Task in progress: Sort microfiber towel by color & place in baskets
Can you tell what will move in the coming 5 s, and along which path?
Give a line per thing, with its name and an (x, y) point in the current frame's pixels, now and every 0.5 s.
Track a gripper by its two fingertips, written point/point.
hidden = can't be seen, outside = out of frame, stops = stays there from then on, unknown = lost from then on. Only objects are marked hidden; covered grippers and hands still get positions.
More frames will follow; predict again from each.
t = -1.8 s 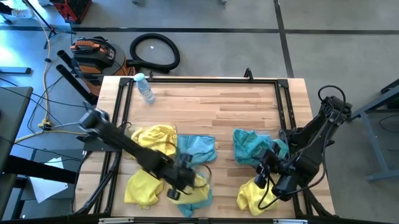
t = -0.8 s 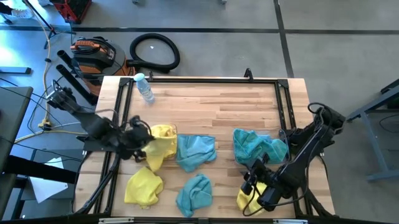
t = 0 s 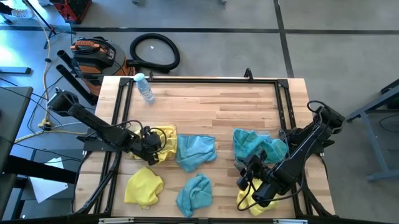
robot's left gripper: (161, 145)/(161, 145) (161, 143)/(162, 146) (160, 153)/(160, 156) (158, 153)/(158, 157) (157, 156)/(158, 159) (158, 153)/(158, 157) (156, 151)/(156, 154) (156, 153)/(156, 157) (155, 151)/(155, 154) (159, 146)/(159, 150) (165, 144)/(165, 148)
robot's right gripper: (234, 164)/(238, 160) (234, 164)/(238, 160) (234, 164)/(238, 160) (234, 164)/(238, 160) (234, 165)/(238, 160) (234, 165)/(238, 160) (234, 165)/(238, 160) (234, 165)/(237, 160) (234, 165)/(237, 160) (225, 157)/(229, 152) (199, 156)/(201, 148)

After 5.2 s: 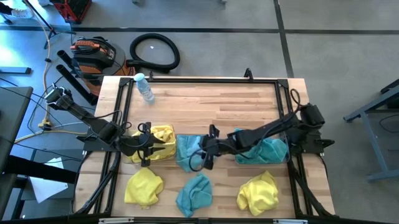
light blue microfiber towel: (195, 151) (195, 151) (199, 151) (204, 149) (229, 135) (257, 136) (268, 145) (273, 151) (270, 150) stops
robot's right gripper: (197, 154)/(199, 145) (194, 157)/(195, 148) (196, 158)/(196, 151) (206, 149)/(206, 149) (227, 134)/(227, 134) (259, 143)/(259, 143) (276, 146)/(276, 145) (272, 150)/(272, 150) (269, 147)/(269, 147) (267, 150)/(267, 149) (267, 148)/(269, 143)

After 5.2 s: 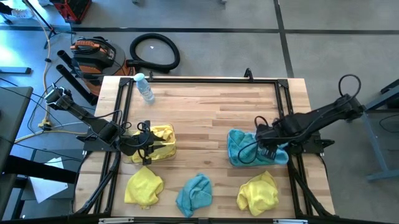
yellow microfiber towel: (143, 188) (143, 188) (143, 188) (143, 188) (143, 188) (143, 190) (143, 192) (145, 182) (146, 153) (139, 146) (139, 146)
robot's left gripper: (165, 141)/(166, 145) (165, 141)/(166, 145) (164, 149)/(164, 152) (148, 177)/(149, 178) (149, 184)/(150, 186) (147, 182)/(150, 187) (147, 188)/(151, 193) (147, 180)/(147, 181) (146, 149)/(146, 149) (136, 141)/(136, 141) (133, 142)/(134, 142)
robot's right gripper: (266, 146)/(269, 140) (258, 149)/(260, 145) (247, 152)/(247, 151) (233, 158)/(233, 158) stops

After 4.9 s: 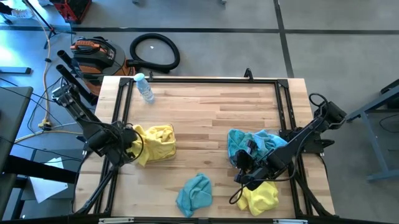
yellow microfiber towel: (155, 144) (155, 144) (155, 144) (155, 144) (156, 143) (158, 142) (160, 140) stops
clear basket with yellow towels: (148, 144) (148, 144) (148, 144) (148, 144) (148, 144) (150, 142) (153, 141) stops
robot's left gripper: (133, 141)/(133, 141) (132, 146)/(133, 148) (131, 148)/(133, 154) (131, 142)/(132, 148) (137, 147)/(138, 152) (136, 148)/(138, 154) (141, 146)/(141, 151) (141, 140)/(141, 146) (145, 137)/(146, 143) (168, 149)/(167, 156) (177, 157)/(176, 163)
robot's right gripper: (231, 158)/(231, 158) (231, 157)/(231, 157) (231, 157)/(231, 157) (231, 157)/(231, 157) (231, 157)/(231, 157) (231, 157)/(231, 157) (231, 157)/(231, 157) (231, 157)/(231, 157) (231, 157)/(231, 157) (219, 164)/(219, 164) (205, 172)/(205, 172)

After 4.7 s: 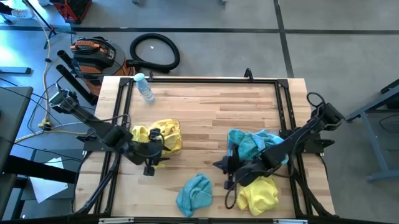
light blue microfiber towel: (195, 195) (195, 195) (195, 195) (193, 196) (193, 198) (200, 185) (216, 161) (236, 152) (261, 149) (264, 151) (264, 151)
robot's left gripper: (171, 151)/(170, 158) (178, 158)/(177, 164) (175, 149)/(174, 156) (172, 144)/(171, 150) stops
robot's right gripper: (214, 165)/(214, 165) (201, 175)/(201, 175) (198, 194)/(197, 186) (195, 195)/(194, 185) (193, 197)/(192, 188) (197, 183)/(197, 182) (215, 158)/(215, 158) (243, 142)/(243, 142) (273, 140)/(273, 140) (258, 148)/(258, 148) (254, 149)/(254, 149)

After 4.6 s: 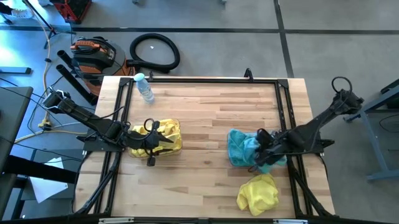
yellow microfiber towel: (258, 194) (258, 194) (258, 194) (258, 194) (258, 194) (258, 194) (257, 195) (253, 195) (237, 193) (214, 180) (198, 155)
robot's left gripper: (173, 143)/(173, 149) (173, 143)/(173, 149) (173, 143)/(173, 149) (173, 143)/(173, 150) (173, 143)/(173, 150) (173, 143)/(173, 150) (173, 143)/(173, 150) (173, 143)/(173, 150) (174, 143)/(174, 149) (179, 141)/(179, 151) (189, 141)/(189, 152)
robot's right gripper: (256, 150)/(256, 150) (254, 149)/(254, 148) (253, 150)/(254, 149) (257, 145)/(261, 141) (258, 145)/(262, 141) (270, 169)/(275, 166) (269, 192)/(274, 189) (265, 200)/(269, 197) (249, 193)/(250, 193) (219, 177)/(219, 177) (199, 152)/(199, 152)

